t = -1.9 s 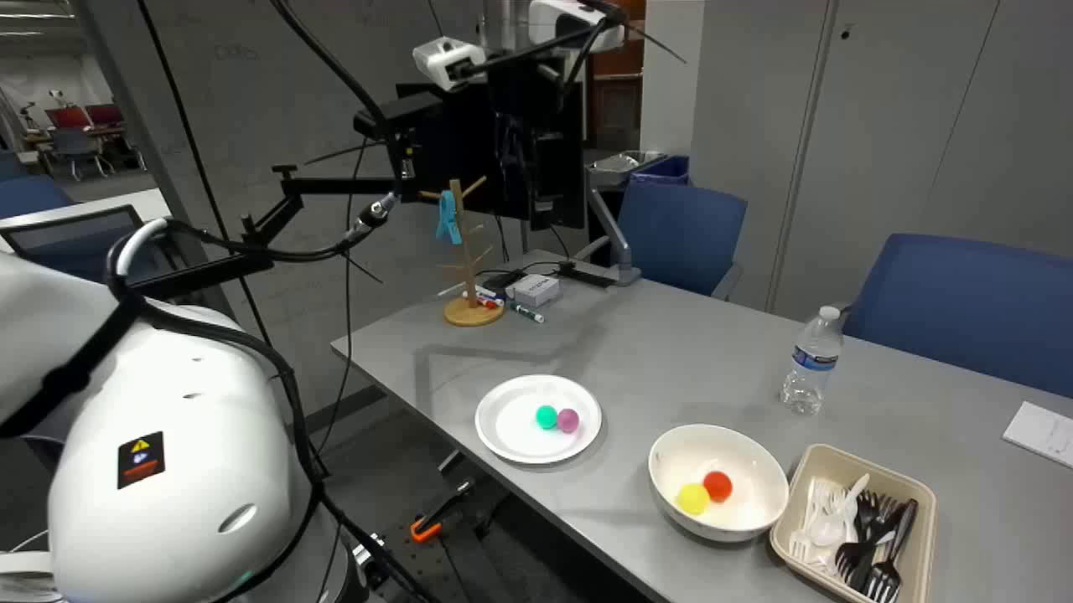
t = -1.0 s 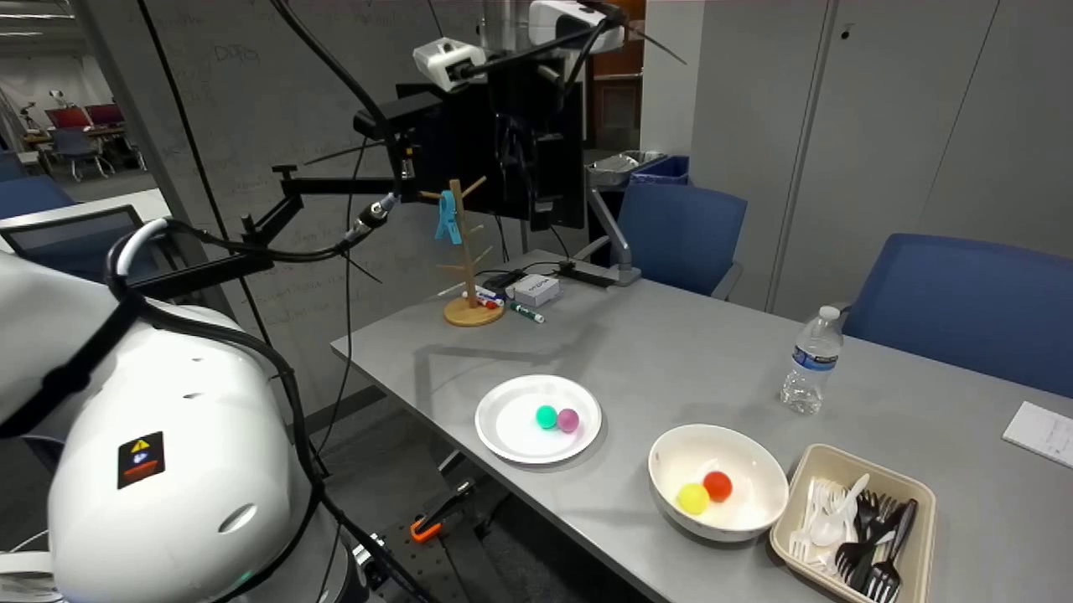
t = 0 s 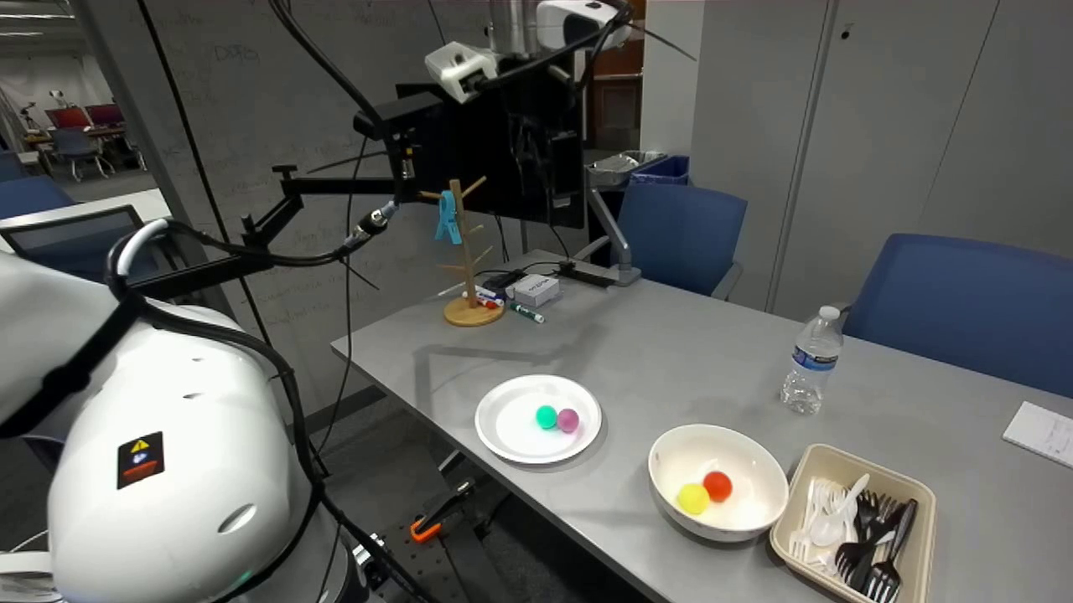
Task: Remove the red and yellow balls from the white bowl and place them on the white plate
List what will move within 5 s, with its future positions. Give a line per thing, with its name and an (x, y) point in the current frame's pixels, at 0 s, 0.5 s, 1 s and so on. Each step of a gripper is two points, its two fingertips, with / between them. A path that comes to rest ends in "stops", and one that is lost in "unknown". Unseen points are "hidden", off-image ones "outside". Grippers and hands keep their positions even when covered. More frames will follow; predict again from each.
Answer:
gripper: (560, 223)/(535, 196) (573, 228)/(551, 202) (570, 231)/(549, 205) (569, 232)/(549, 205) (597, 260)/(579, 237) (625, 271)/(607, 252) (626, 273)/(608, 254) (668, 296)/(644, 270) (718, 337)/(689, 303) (725, 393)/(699, 353) (724, 431)/(700, 386)

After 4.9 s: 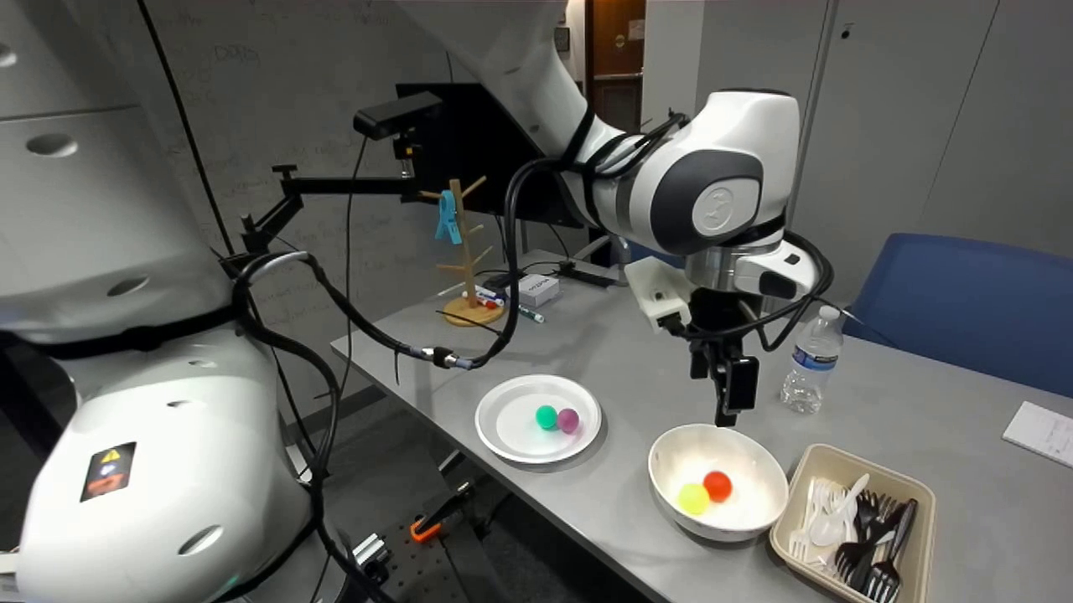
gripper: (725, 423)/(700, 380) (721, 437)/(698, 392) (718, 422)/(695, 378) (704, 410)/(685, 366) (705, 409)/(686, 366) (716, 451)/(698, 404) (727, 483)/(710, 433) (732, 497)/(715, 447) (726, 506)/(714, 463) (725, 503)/(720, 481) (730, 500)/(725, 477)

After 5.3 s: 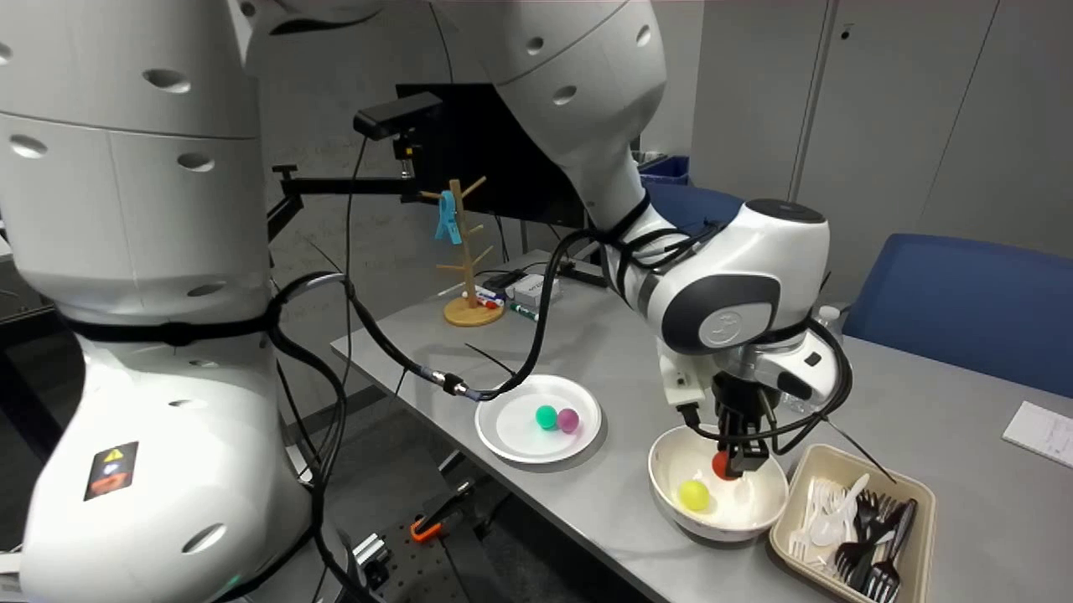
red ball: (726, 466) (692, 419) (644, 394) (596, 399) (563, 411) (549, 417) (553, 431) (555, 433) stops
gripper: (732, 475)/(725, 453) (701, 427)/(693, 407) (651, 401)/(642, 382) (602, 407)/(593, 389) (567, 419)/(559, 401) (553, 422)/(546, 403) (561, 430)/(548, 397) (576, 437)/(557, 395) (624, 428)/(596, 390) (678, 410)/(647, 373) (719, 446)/(690, 404)

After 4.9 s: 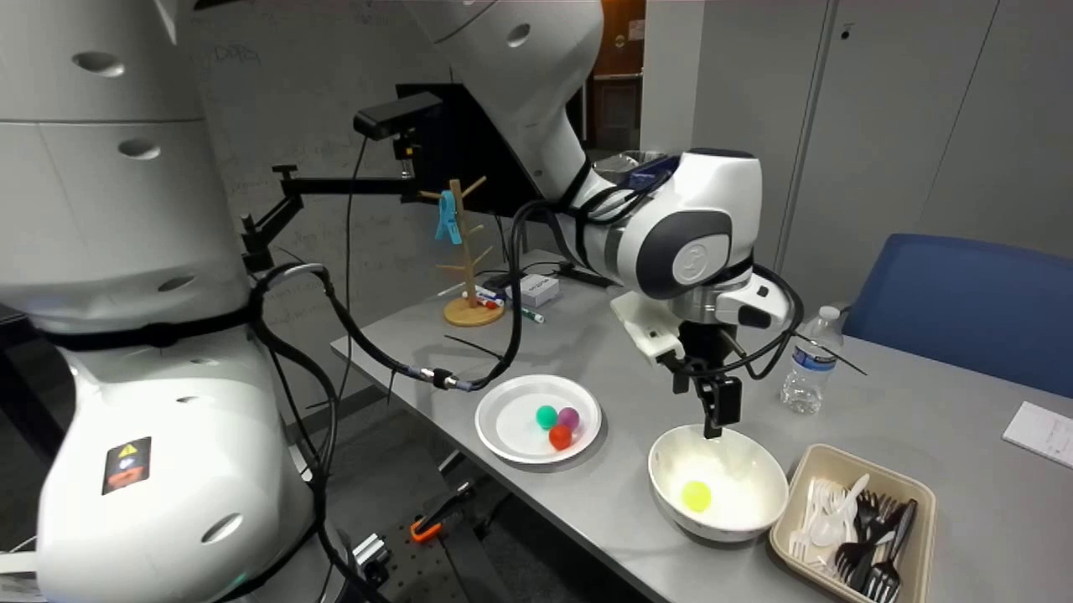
gripper: (711, 434)/(681, 394) (727, 478)/(702, 433) (728, 491)/(705, 444) (728, 491)/(705, 444) (726, 490)/(703, 443) (707, 499)/(686, 452) (707, 500)/(686, 453) (705, 506)/(684, 458) (707, 510)/(685, 463) (704, 514)/(684, 467) (698, 509)/(688, 485)

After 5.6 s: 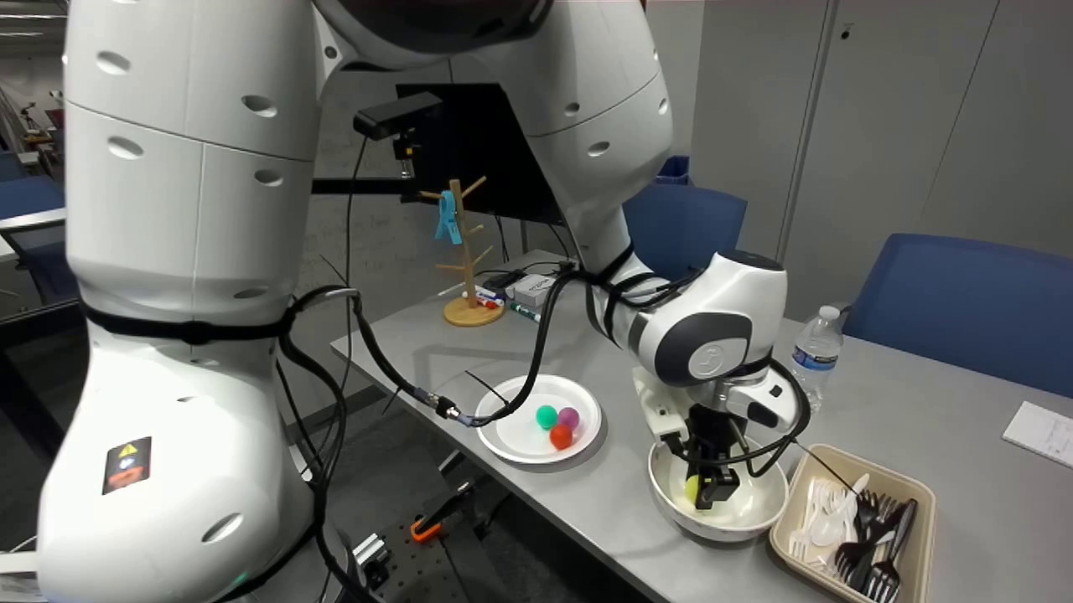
yellow ball: (699, 489) (699, 484) (671, 452) (643, 433) (615, 415) (586, 407) (561, 409) (542, 418) (532, 439) stops
gripper: (702, 506)/(693, 485) (704, 503)/(693, 481) (677, 470)/(665, 451) (660, 430)/(646, 412) (623, 422)/(609, 405) (590, 423)/(577, 405) (563, 421)/(551, 404) (544, 429)/(533, 412) (542, 446)/(520, 411) (549, 450)/(523, 411) (597, 437)/(564, 400)

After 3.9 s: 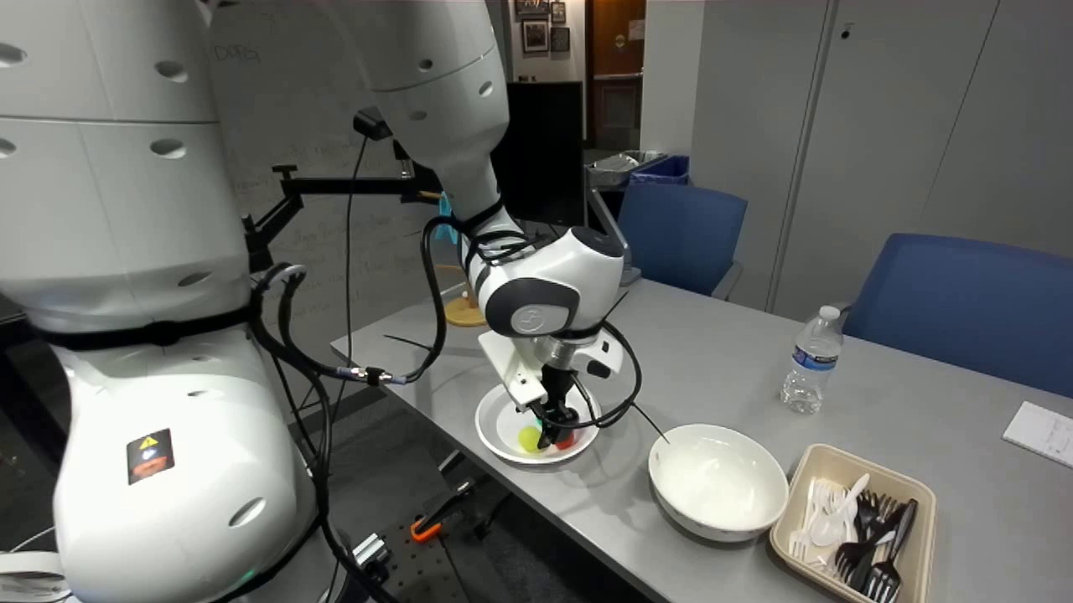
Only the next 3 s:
gripper: (542, 444)/(522, 412) (546, 450)/(521, 410) (590, 441)/(558, 404) (623, 408)/(586, 374) (640, 379)/(601, 346) (650, 363)/(609, 328) (648, 365)/(608, 329)

